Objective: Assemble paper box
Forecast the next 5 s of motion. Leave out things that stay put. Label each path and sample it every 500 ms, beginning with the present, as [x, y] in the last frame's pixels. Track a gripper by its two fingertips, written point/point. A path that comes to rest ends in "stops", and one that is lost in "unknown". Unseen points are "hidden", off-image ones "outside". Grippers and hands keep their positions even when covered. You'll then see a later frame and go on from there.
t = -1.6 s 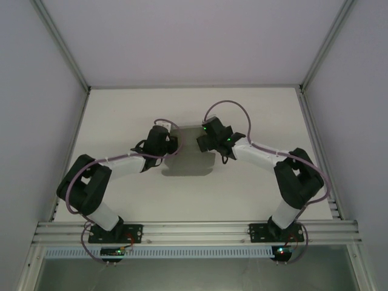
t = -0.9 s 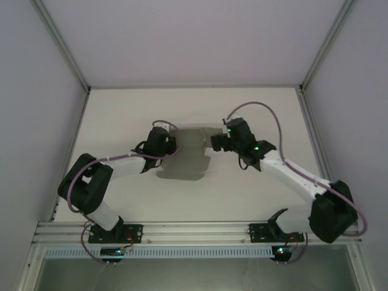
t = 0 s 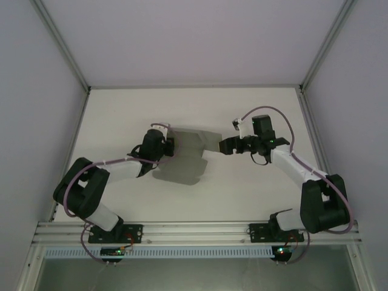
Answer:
grey cardboard box: [184, 155] [184, 155] [183, 157] [183, 159] [183, 160] [188, 158] [193, 155] [197, 153] [201, 152] [198, 151] [193, 153]
robot's left gripper: [172, 138]/[173, 138] [172, 138]/[174, 138] [171, 137]/[172, 138] [170, 140]/[171, 140] [172, 143]/[173, 143] [173, 143]/[174, 143] [176, 143]/[177, 143] [178, 142]/[179, 142] [183, 142]/[184, 142] [182, 142]/[183, 142] [176, 140]/[177, 140]
robot's right gripper: [218, 144]/[229, 140] [228, 139]/[241, 137] [207, 147]/[215, 143] [196, 150]/[204, 145] [194, 150]/[202, 146] [203, 141]/[204, 141] [207, 138]/[210, 138] [210, 138]/[211, 138] [216, 138]/[218, 139] [213, 136]/[220, 137] [202, 134]/[221, 130]

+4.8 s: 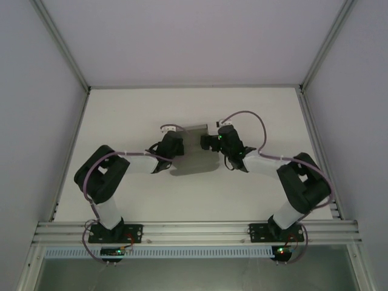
grey cardboard box: [193, 150] [194, 156] [196, 162] [198, 168] [198, 169] [198, 170] [198, 170] [196, 169] [189, 149] [199, 152] [199, 153]
robot's left gripper: [177, 140]/[178, 139] [180, 138]/[181, 138] [182, 158]/[182, 159] [194, 154]/[194, 155] [193, 147]/[195, 157] [196, 132]/[202, 153] [142, 108]/[166, 113] [126, 147]/[148, 145] [129, 144]/[151, 142] [136, 139]/[158, 139] [162, 132]/[178, 141]
robot's right gripper: [204, 135]/[223, 134] [215, 134]/[235, 130] [233, 146]/[255, 144] [236, 150]/[258, 149] [240, 150]/[262, 150] [240, 151]/[261, 150] [202, 159]/[215, 144] [193, 157]/[198, 149] [209, 154]/[212, 153] [210, 167]/[217, 167] [204, 148]/[225, 143]

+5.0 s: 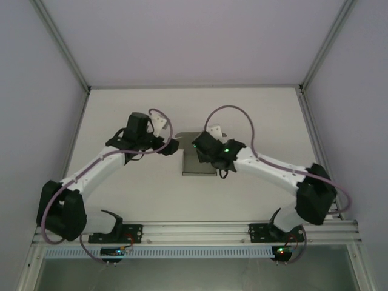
grey cardboard box: [199, 153] [199, 153] [197, 154] [197, 149] [198, 139] [196, 140] [195, 146] [192, 151] stops
robot's left gripper: [161, 132]/[178, 141] [176, 131]/[187, 142] [179, 136]/[182, 139] [181, 135]/[181, 135] [182, 125]/[183, 125] [182, 124]/[183, 124] [181, 139]/[186, 139] [162, 134]/[183, 134] [165, 138]/[181, 134] [172, 148]/[182, 144] [174, 147]/[179, 144]
robot's right gripper: [204, 149]/[225, 144] [210, 137]/[225, 129] [213, 141]/[217, 138] [216, 137]/[216, 137] [211, 127]/[212, 127] [209, 127]/[210, 127] [210, 136]/[212, 136] [208, 141]/[210, 141] [206, 149]/[209, 148] [204, 160]/[215, 156] [213, 160]/[232, 156]

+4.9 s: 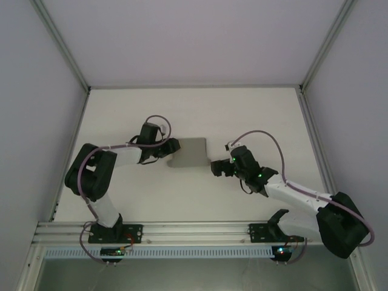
grey cardboard box: [190, 152] [187, 150] [186, 149] [191, 142] [221, 133] [224, 138] [222, 138] [217, 139] [205, 154] [202, 155] [202, 155]
robot's left gripper: [174, 148]/[180, 145] [172, 146]/[175, 144] [171, 146]/[173, 144] [169, 144]/[178, 139] [193, 128]/[207, 147] [202, 133]/[211, 153] [205, 136]/[210, 146] [203, 137]/[207, 146] [186, 155]/[188, 164] [190, 155]/[192, 162] [190, 154]/[192, 162]
robot's right gripper: [213, 161]/[232, 157] [201, 144]/[218, 145] [192, 143]/[200, 148] [194, 137]/[198, 140] [231, 123]/[236, 129] [231, 130]/[235, 138] [228, 130]/[232, 137] [230, 120]/[240, 136] [243, 114]/[261, 117] [221, 137]/[235, 128] [218, 143]/[223, 140]

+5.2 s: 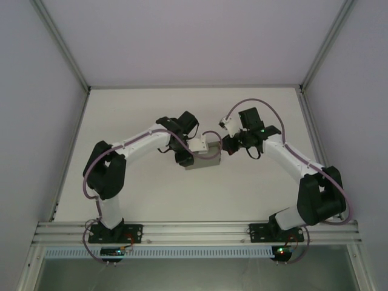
robot's left gripper: [190, 154]/[191, 162] [189, 153]/[191, 161] [189, 152]/[191, 161] [190, 148]/[193, 164] [176, 140]/[187, 158] [177, 151]/[180, 153] [179, 152]/[179, 152] [180, 149]/[181, 149] [182, 150]/[182, 150] [184, 158]/[184, 158] [188, 157]/[188, 157]
robot's right gripper: [220, 142]/[220, 142] [218, 142]/[218, 142] [218, 142]/[218, 142] [217, 146]/[217, 146] [216, 146]/[216, 146] [215, 145]/[215, 145] [214, 147]/[214, 147] [214, 149]/[214, 149] [214, 149]/[214, 149] [215, 150]/[215, 150] [210, 149]/[224, 145]

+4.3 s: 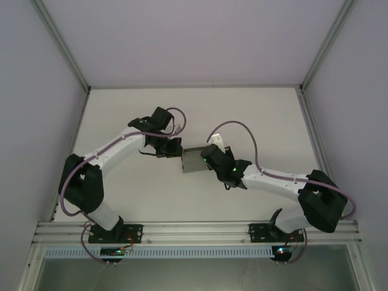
grey cardboard box: [199, 159] [203, 158] [205, 158] [206, 158] [206, 158] [206, 157] [206, 156] [206, 156] [206, 156] [206, 156] [206, 149]
robot's left gripper: [182, 155]/[183, 155] [184, 159]/[184, 159] [189, 156]/[189, 157] [189, 156]/[190, 156] [175, 152]/[194, 155] [175, 154]/[190, 152] [189, 154]/[190, 153] [183, 151]/[191, 149] [146, 142]/[167, 139] [137, 152]/[158, 149] [136, 154]/[158, 151]
robot's right gripper: [214, 149]/[214, 149] [214, 152]/[219, 150] [215, 140]/[230, 137] [219, 146]/[228, 147] [219, 148]/[226, 149] [219, 148]/[226, 149] [222, 148]/[223, 148] [223, 149]/[227, 149] [210, 144]/[227, 132] [203, 161]/[205, 140] [205, 154]/[206, 143]

